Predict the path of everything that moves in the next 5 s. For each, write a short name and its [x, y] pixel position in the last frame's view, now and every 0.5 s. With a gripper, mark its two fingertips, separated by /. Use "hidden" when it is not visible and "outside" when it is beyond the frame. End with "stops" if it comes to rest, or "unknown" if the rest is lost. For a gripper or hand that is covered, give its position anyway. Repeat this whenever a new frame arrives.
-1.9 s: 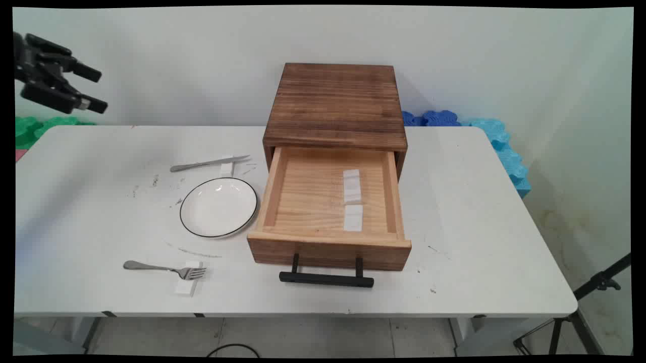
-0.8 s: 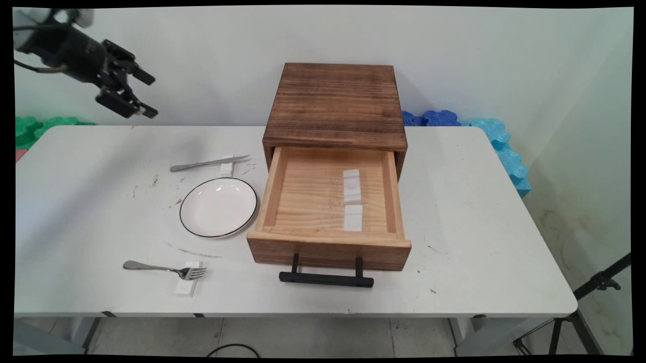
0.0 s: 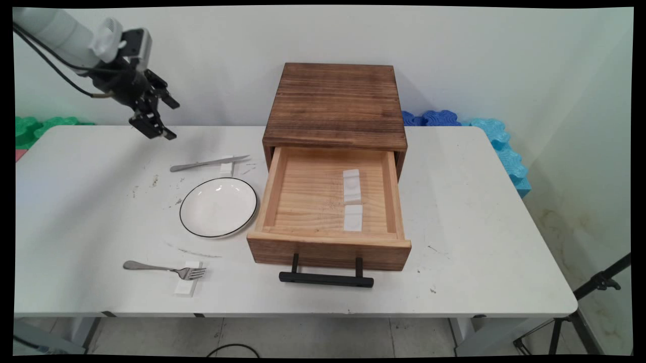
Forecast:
silver table knife: [209, 163] [209, 163] [209, 163] [209, 163] [209, 163] [209, 163] [209, 163] [209, 164] [208, 165] [205, 162] [201, 152]
black robot gripper: [174, 137]/[178, 106] [179, 150]/[186, 121] [185, 159]/[193, 132] [193, 165]/[201, 139] [201, 169]/[210, 143] [207, 172]/[214, 147] [210, 173]/[216, 151] [212, 171]/[215, 160] [212, 170]/[213, 164] [209, 167]/[211, 161] [205, 158]/[207, 151]

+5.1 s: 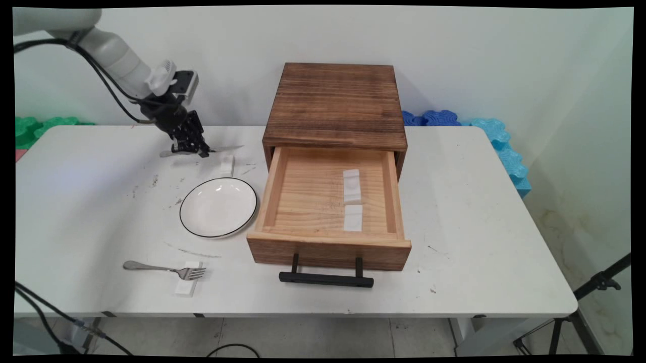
silver table knife: [201, 151] [206, 143] [217, 142] [240, 141] [270, 141] [297, 145] [319, 149] [327, 156] [335, 162] [335, 171] [333, 180]
black robot gripper: [205, 156]/[207, 150] [210, 148]/[212, 142] [222, 147]/[224, 140] [245, 147]/[247, 139] [274, 148]/[276, 140] [301, 151]/[303, 143] [324, 155]/[326, 148] [331, 161]/[333, 154] [338, 167]/[339, 160] [338, 177]/[339, 170] [337, 185]/[338, 179]

